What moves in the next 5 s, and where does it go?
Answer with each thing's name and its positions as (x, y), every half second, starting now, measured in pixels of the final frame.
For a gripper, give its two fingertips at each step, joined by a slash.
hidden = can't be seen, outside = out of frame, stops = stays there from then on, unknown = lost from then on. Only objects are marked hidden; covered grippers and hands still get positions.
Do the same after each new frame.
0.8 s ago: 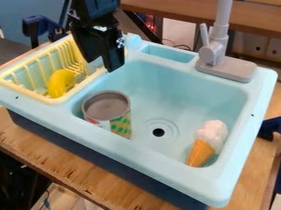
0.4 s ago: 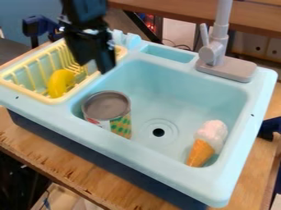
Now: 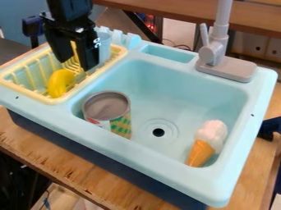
yellow toy banana: (61, 82) (61, 82) (61, 82) (61, 82) (61, 82) (58, 82) (54, 78) (66, 68) (89, 56) (119, 79) (150, 102)
black robot gripper: (62, 61)/(87, 70) (47, 61)/(73, 70) (33, 66)/(61, 74) (37, 70)/(66, 76) (42, 81)/(72, 84) (44, 86)/(69, 89) (41, 79)/(63, 84) (53, 64)/(74, 70) (76, 50)/(95, 59) (108, 73)/(126, 82) (141, 97)/(157, 106)

